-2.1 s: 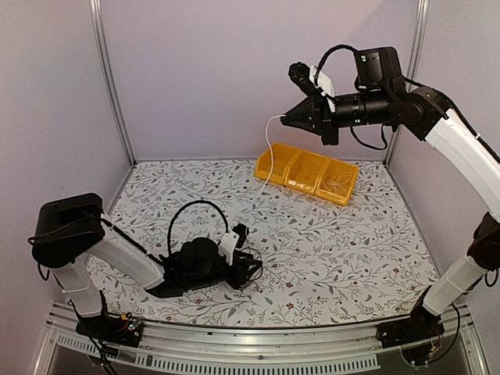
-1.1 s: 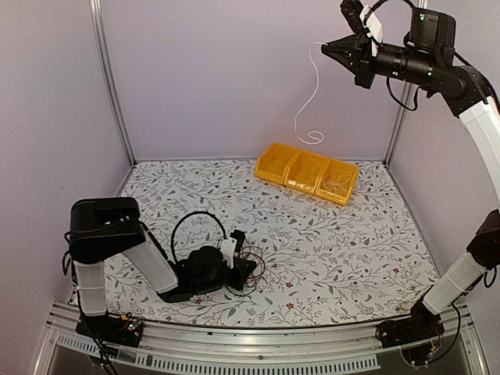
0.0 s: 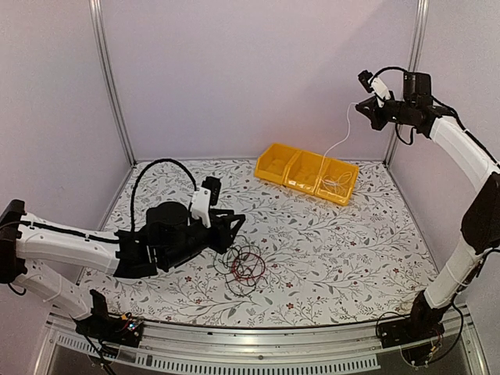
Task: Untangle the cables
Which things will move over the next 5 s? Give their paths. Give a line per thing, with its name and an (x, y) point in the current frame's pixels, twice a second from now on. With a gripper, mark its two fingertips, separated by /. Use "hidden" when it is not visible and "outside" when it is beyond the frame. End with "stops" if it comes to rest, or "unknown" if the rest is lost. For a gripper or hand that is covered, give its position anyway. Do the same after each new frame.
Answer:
white cable: (335, 159) (337, 171) (337, 180) (338, 183) (338, 183) (340, 179) (336, 185) (343, 188) stops
robot's left gripper: (234, 213)/(245, 218) (226, 216)/(237, 220) (225, 217)/(237, 222) (225, 219)/(236, 224) (221, 225)/(234, 229) (230, 241)/(242, 245) (233, 242)/(245, 247) (242, 244)/(254, 249) (243, 245)/(255, 251) (245, 245)/(257, 251) (248, 247)/(260, 253)
robot's right gripper: (358, 107)/(358, 107) (355, 133)/(355, 133) (348, 160)/(348, 160) (344, 171)/(345, 170) (350, 159)/(360, 153) (342, 146)/(351, 140) (340, 180)/(352, 172) (355, 180)/(369, 170) (363, 175)/(378, 165) (354, 200)/(365, 191) (355, 196)/(372, 181)

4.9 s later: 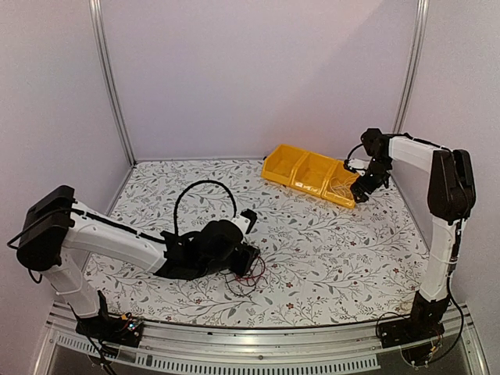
black cable: (238, 266) (238, 266) (238, 266) (238, 266) (238, 266) (238, 266) (238, 266) (238, 266) (238, 265) (238, 264) (230, 243)
black cable: (236, 261) (236, 261) (236, 261) (236, 261) (236, 261) (236, 261) (236, 261) (236, 261) (236, 260) (237, 259) (229, 241)
red cable: (248, 268) (248, 268) (248, 268) (248, 268) (248, 268) (248, 268) (248, 268) (248, 268) (248, 268) (248, 267) (236, 251)
robot's left gripper: (246, 246)/(259, 253) (249, 247)/(260, 254) (248, 247)/(260, 254) (251, 245)/(262, 252) (266, 216)/(281, 224) (238, 242)/(252, 250) (217, 253)/(228, 256) (205, 241)/(216, 241) (215, 234)/(225, 236) (223, 235)/(223, 235) (213, 181)/(214, 182)
robot's right gripper: (358, 201)/(374, 186) (347, 186)/(366, 174) (336, 165)/(355, 147) (336, 149)/(356, 130) (331, 154)/(344, 135) (327, 176)/(333, 163) (282, 228)/(283, 214) (275, 245)/(275, 231) (278, 247)/(278, 233) (278, 246)/(278, 232) (259, 192)/(264, 177)

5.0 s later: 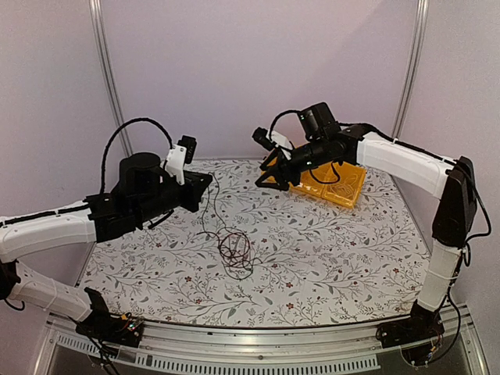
black cable: (230, 241) (227, 238) (227, 239) (225, 239) (224, 240) (224, 240) (224, 242) (225, 247) stops
black cable: (228, 240) (223, 236) (222, 236) (219, 237) (219, 237) (218, 238) (216, 241) (215, 247) stops
red cable: (235, 250) (230, 250) (228, 249) (227, 249) (226, 249) (225, 250) (222, 251) stops
robot's left gripper: (211, 178)/(211, 179) (204, 162)/(205, 162) (203, 166)/(204, 166) (194, 165)/(195, 165) (193, 169)/(193, 169) (189, 167)/(189, 167) (187, 181)/(187, 181) (194, 212)/(198, 213) (202, 220)/(204, 220) (186, 230)/(201, 229) (191, 248)/(205, 246)
robot's right gripper: (257, 185)/(262, 170) (236, 196)/(234, 178) (212, 220)/(211, 203) (206, 226)/(205, 223) (211, 221)/(213, 208) (205, 231)/(208, 223) (208, 211)/(208, 211) (217, 150)/(217, 150) (249, 172)/(249, 160) (241, 232)/(247, 223) (230, 237)/(232, 235)

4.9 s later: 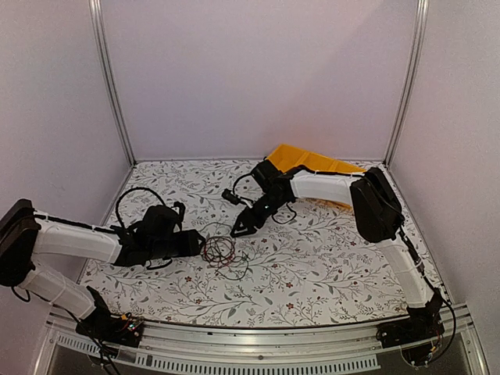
black cable: (227, 252) (223, 240) (223, 171) (280, 119) (327, 119) (311, 107) (327, 130) (325, 148) (320, 143) (319, 139) (317, 151)
black cable: (216, 249) (215, 250) (205, 253) (201, 255) stops
red cable: (220, 252) (220, 252) (211, 257) stops
robot's left gripper: (189, 243)/(204, 241) (195, 249)/(209, 247) (204, 242)/(216, 240) (205, 241)/(216, 239) (203, 238)/(215, 237) (199, 213)/(212, 213) (191, 214)/(204, 214) (192, 221)/(206, 221) stops
robot's right gripper: (232, 237)/(237, 231) (227, 219)/(227, 218) (229, 134)/(229, 134) (315, 46)/(315, 46) (342, 42)/(342, 42) (349, 46)/(349, 46) (349, 76)/(349, 76) (337, 120)/(337, 120) (329, 123)/(329, 123) (336, 100)/(336, 100) (333, 120)/(334, 119)

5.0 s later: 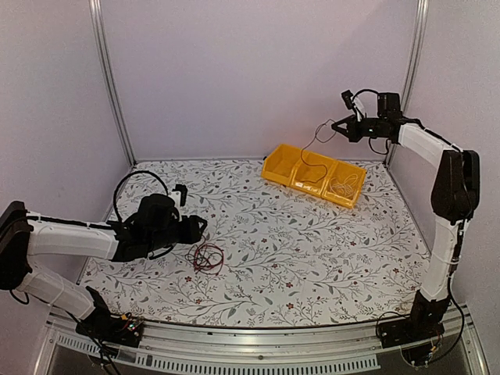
black cable: (316, 152) (316, 162) (313, 168) (314, 171) stops
black cable: (201, 253) (201, 253) (201, 253) (201, 253) (201, 253) (201, 253) (201, 253) (201, 253) (197, 202) (212, 192) (220, 213)
red cable: (209, 258) (209, 258) (209, 258) (209, 258) (209, 258) (209, 258) (209, 258) (209, 258) (209, 247) (221, 255) (223, 258)
robot's left gripper: (192, 223)/(206, 223) (191, 223)/(205, 223) (191, 223)/(206, 223) (191, 223)/(205, 224) (190, 224)/(205, 224) (183, 228)/(197, 228) (179, 245)/(192, 246) (191, 248)/(193, 249) (192, 185)/(192, 185) (171, 133)/(172, 133) (213, 177)/(213, 177)
robot's right gripper: (334, 127)/(334, 127) (332, 144)/(333, 144) (315, 164)/(315, 164) (314, 171)/(316, 169) (323, 139)/(332, 135) (327, 160)/(333, 155) (323, 178)/(325, 172) (323, 179)/(325, 171) (323, 179)/(324, 171) (320, 182)/(321, 174) (289, 164)/(287, 151)

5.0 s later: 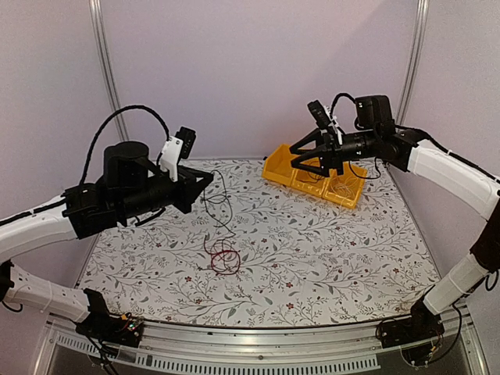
black cable: (219, 213) (241, 219) (250, 220) (255, 215) (282, 189) (290, 168) (316, 151) (331, 140) (318, 145) (320, 153) (315, 163)
robot's left gripper: (212, 178)/(212, 178) (239, 184)/(239, 184) (244, 186)/(245, 186) (245, 187)/(254, 192) (251, 208)/(255, 210) (237, 213)/(243, 214) (226, 216)/(238, 221) (234, 180)/(247, 185) (241, 148)/(254, 153) (236, 164)/(248, 170) (235, 163)/(247, 168)
robot's right gripper: (292, 165)/(290, 152) (260, 181)/(257, 171) (254, 194)/(251, 189) (262, 191)/(262, 191) (291, 170)/(291, 170) (319, 136)/(319, 136) (334, 87)/(334, 87) (328, 102)/(328, 102) (324, 98)/(324, 98) (320, 131)/(320, 131) (318, 141)/(318, 141)

